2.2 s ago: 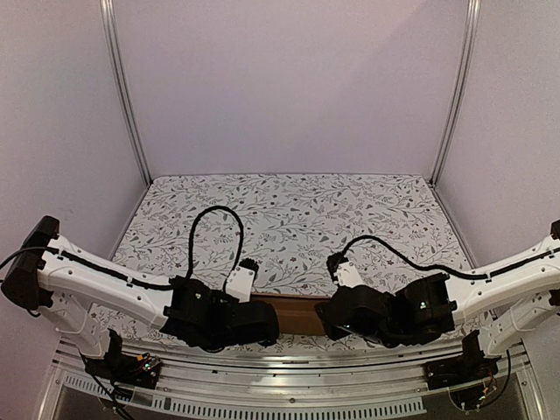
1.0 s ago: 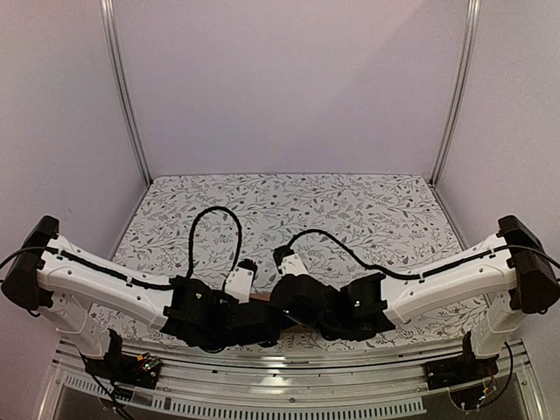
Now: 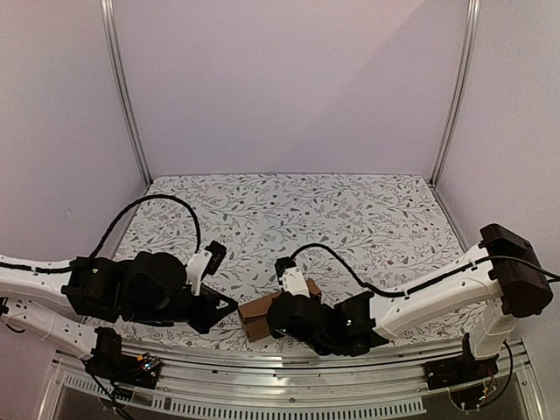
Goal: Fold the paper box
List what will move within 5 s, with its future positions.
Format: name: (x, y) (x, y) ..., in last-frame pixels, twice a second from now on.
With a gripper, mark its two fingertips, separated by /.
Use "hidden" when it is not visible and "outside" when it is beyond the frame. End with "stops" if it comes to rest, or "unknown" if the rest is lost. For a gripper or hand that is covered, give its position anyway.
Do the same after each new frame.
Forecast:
robot's left gripper: (236, 305)/(237, 305) (249, 310)/(250, 310) (240, 336)/(240, 336) (242, 303)/(242, 303) (249, 313)/(250, 314) (258, 314)/(259, 314) (257, 314)/(257, 314) (257, 314)/(258, 314) (258, 314)/(258, 314) (255, 296)/(255, 296) (249, 275)/(250, 275)
robot's right gripper: (273, 303)/(273, 303) (273, 303)/(273, 303) (272, 303)/(272, 303) (271, 304)/(271, 304) (271, 304)/(271, 304) (273, 305)/(273, 305) (296, 276)/(296, 276) (321, 295)/(321, 295) (322, 291)/(322, 291) (317, 282)/(317, 282) (311, 325)/(311, 325)

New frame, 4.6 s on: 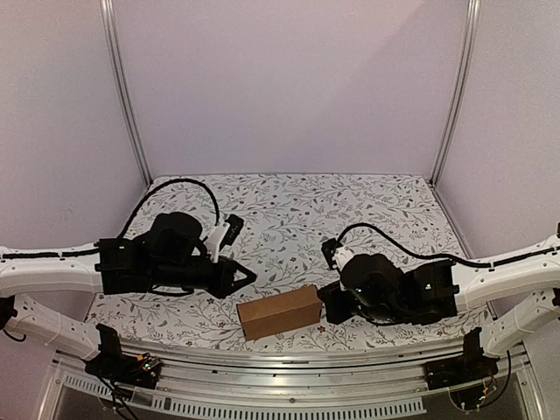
brown paper box: (280, 312) (279, 312) (271, 307) (258, 300) (260, 304) (260, 304) (267, 297) (282, 282) (289, 265) stops
robot's left gripper: (253, 276)/(254, 277) (254, 288)/(254, 288) (259, 293)/(260, 293) (258, 287)/(258, 288) (242, 277)/(243, 277) (221, 302)/(222, 302) (239, 302)/(240, 302) (261, 279)/(262, 279) (270, 254)/(270, 254) (239, 238)/(256, 238) (188, 204)/(223, 204)
robot's right gripper: (318, 294)/(318, 294) (308, 327)/(308, 327) (289, 315)/(289, 315) (275, 301)/(275, 301) (295, 297)/(295, 297) (285, 297)/(285, 297) (282, 298)/(282, 298) (300, 279)/(300, 279) (310, 261)/(310, 261) (322, 247)/(334, 247) (354, 226)/(388, 222)

